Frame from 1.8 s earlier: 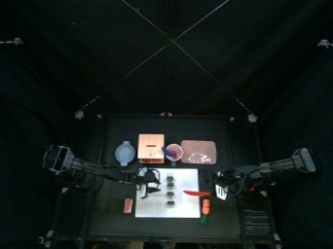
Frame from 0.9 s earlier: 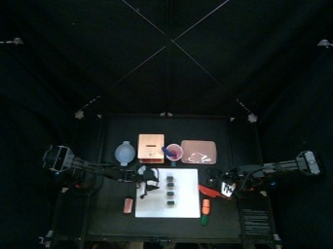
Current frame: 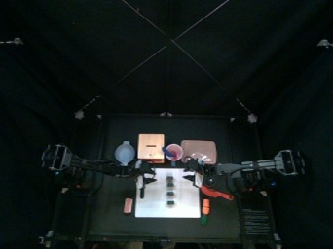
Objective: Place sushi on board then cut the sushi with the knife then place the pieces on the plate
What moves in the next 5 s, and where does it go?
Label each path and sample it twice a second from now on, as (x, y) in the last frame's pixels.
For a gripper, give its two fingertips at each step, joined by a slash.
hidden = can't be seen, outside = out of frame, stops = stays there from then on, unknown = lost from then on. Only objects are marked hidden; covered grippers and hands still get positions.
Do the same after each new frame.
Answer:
dark sushi roll piece: (170, 179) (170, 179) (170, 179) (170, 179) (175, 174) (187, 160) (188, 155) (189, 152) stops
robot's right gripper: (180, 179)/(182, 170) (170, 181)/(172, 171) (168, 181)/(170, 172) (168, 182)/(170, 173) (176, 176)/(177, 170) (187, 156)/(190, 152) (185, 154)/(190, 148) (185, 163)/(189, 155) (175, 186)/(176, 177) (170, 190)/(170, 180) (169, 189)/(170, 182)

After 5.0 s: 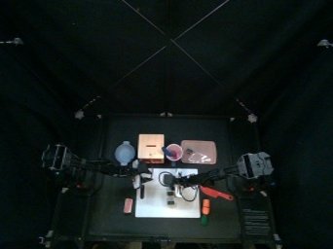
dark sushi roll piece: (170, 186) (180, 175) (196, 153) (197, 153) stops
dark sushi roll piece: (170, 194) (170, 194) (170, 194) (170, 194) (170, 194) (170, 194) (170, 194) (170, 194) (173, 190) (190, 169) (203, 156)
robot's right gripper: (169, 189)/(170, 182) (183, 171)/(185, 165) (194, 157)/(197, 152) (191, 157)/(196, 151) (190, 161)/(194, 154) (180, 186)/(181, 176) (172, 196)/(173, 186) (170, 199)/(171, 189) (173, 191)/(173, 185) (195, 165)/(197, 161) (203, 160)/(206, 156)

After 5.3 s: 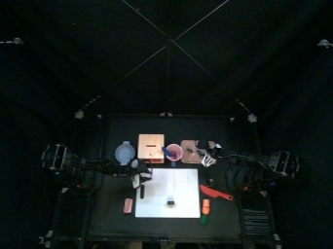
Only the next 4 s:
dark sushi roll piece: (171, 203) (171, 203) (171, 203) (171, 203) (175, 195) (179, 188) (190, 168) (201, 147) (202, 148)
robot's right gripper: (201, 161)/(207, 154) (192, 171)/(196, 162) (177, 197)/(177, 187) (171, 207)/(171, 196) (168, 208)/(169, 198) (173, 199)/(174, 192) (192, 158)/(195, 153) (200, 149)/(204, 145) (200, 149)/(206, 142)

